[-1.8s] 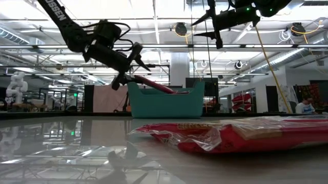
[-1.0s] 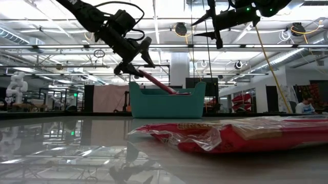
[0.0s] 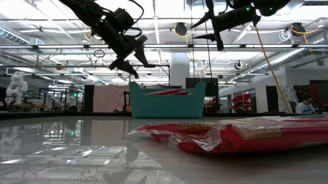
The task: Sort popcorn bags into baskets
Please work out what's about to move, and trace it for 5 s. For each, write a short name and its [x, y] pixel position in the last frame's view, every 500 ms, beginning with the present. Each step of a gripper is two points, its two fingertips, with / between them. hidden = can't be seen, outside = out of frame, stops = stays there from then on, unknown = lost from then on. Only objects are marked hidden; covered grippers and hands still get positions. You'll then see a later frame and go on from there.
robot's left gripper: [138, 75]/[148, 67] [135, 65]/[141, 57] [136, 54]/[139, 48] [142, 40]/[146, 32] [144, 16]/[149, 4] [141, 3]/outside [143, 6]/outside [145, 10]/outside [145, 11]/outside [145, 12]/[150, 1] [143, 14]/[149, 3]
robot's right gripper: [190, 29]/[193, 38] [187, 33]/[191, 42] [225, 51]/[233, 61] [261, 48]/[259, 61] [273, 48]/[248, 64] [276, 111]/[246, 116] [262, 133]/[243, 132] [245, 119]/[245, 119] [240, 91]/[239, 91] [264, 69]/[244, 79] [242, 115]/[219, 116]

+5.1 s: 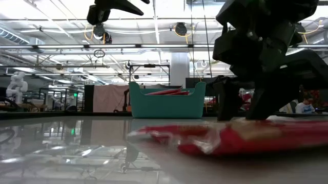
red popcorn bag: [268, 123] [268, 123] [260, 112] [250, 102] [235, 93] [225, 93] [224, 81] [193, 33] [178, 1] [175, 3] [166, 14]
robot's left gripper: [143, 14]/[148, 3] [140, 17]/[145, 7] [140, 17]/[145, 7] [167, 15]/[173, 3] [193, 56]/[212, 30] [204, 82]/[220, 62] [214, 68]/[215, 66] [181, 18]/[182, 17] outside outside outside
robot's right gripper: [246, 127]/[223, 126] [240, 136]/[232, 134] [231, 111]/[231, 111] [208, 85]/[208, 85] [199, 64]/[199, 64] [194, 65]/[194, 65] [193, 55]/[193, 55] [206, 8]/[207, 14] outside/[213, 6] outside/[205, 8] [180, 3]/[179, 16]

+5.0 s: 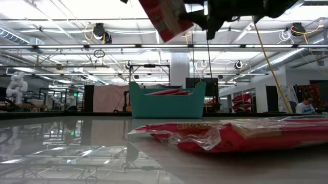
red popcorn bag: [166, 14] [170, 11] [174, 8] hidden hidden hidden [186, 2] [168, 17] [157, 45] [159, 63] [162, 78]
robot's left gripper: outside [160, 1]/[161, 1] [151, 3]/outside outside outside outside outside [154, 11]/[154, 11] [144, 37]/[144, 36] [144, 59]/[144, 59] [150, 71]/[150, 71]
robot's right gripper: [180, 3]/[179, 16] [174, 18]/[174, 19] [183, 16]/[183, 16] [190, 3]/[190, 3] outside outside outside/[191, 2] [196, 11]/[198, 21] [203, 19]/[205, 28] [205, 26]/[207, 35] [206, 29]/[209, 37]

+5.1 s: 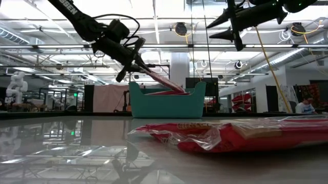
red popcorn bag: [163, 81] [164, 87] [164, 90] [163, 90] [163, 90] [163, 90] [163, 90] [163, 90] [163, 90] hidden hidden
red popcorn bag: [241, 134] [241, 134] [241, 134] [241, 134] [241, 134] [241, 134] [239, 136] [236, 139] [232, 142] [191, 118] [169, 94]
robot's left gripper: [150, 72]/[151, 71] [143, 76]/[148, 70] [136, 67]/[143, 59] [139, 56]/[144, 48] [126, 52]/[131, 42] [103, 50]/[107, 35] [98, 31]/[103, 13] [99, 29]/[105, 10] [104, 31]/[109, 13] [125, 26]/[131, 8] [158, 52]/[170, 13]
robot's right gripper: [206, 29]/[209, 37] [206, 28]/[208, 37] [207, 30]/[209, 38] [212, 36]/[214, 45] [220, 34]/[224, 46] [241, 19]/[248, 35] [278, 54]/[284, 76] [269, 102]/[281, 126] [268, 118]/[272, 127] [210, 71]/[210, 71] [192, 56]/[192, 56]

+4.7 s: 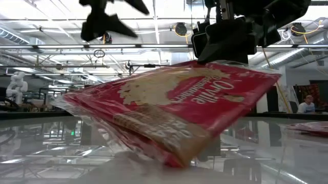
red popcorn bag: [171, 105] [168, 86] [164, 68] [161, 42] [157, 3] hidden hidden hidden hidden hidden [160, 50]
robot's left gripper: [137, 34]/[147, 12] [164, 75]/[178, 45] [184, 62]/[185, 59] [183, 19]/[183, 18] outside outside outside outside outside [123, 22]/[130, 10] [115, 35]/[122, 26]
robot's right gripper: [201, 62]/[201, 62] [189, 54]/[189, 54] [188, 52]/[188, 52] [194, 26]/[196, 36] outside/[198, 1] outside outside outside outside [182, 6]/[182, 7] [173, 34]/[173, 35]

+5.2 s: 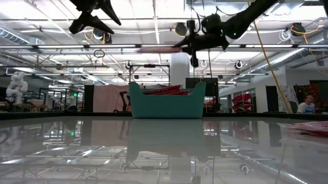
red popcorn bag: [160, 50] [161, 67] [162, 81] [161, 83] [160, 86] stops
robot's left gripper: [115, 34]/[121, 25] [115, 33]/[121, 25] [118, 36]/[125, 28] [125, 29]/[131, 20] [128, 23]/[133, 14] [126, 18]/[130, 7] [117, 17]/[120, 5] [94, 25]/[95, 13] [90, 23]/[93, 10] [91, 30]/[96, 18] [127, 22]/[135, 5]
robot's right gripper: [171, 46]/[171, 47] [169, 67]/[169, 68] [170, 73]/[171, 75] [169, 71]/[171, 76] [177, 60]/[180, 66] [200, 21]/[205, 29] outside/[273, 2] outside outside outside outside

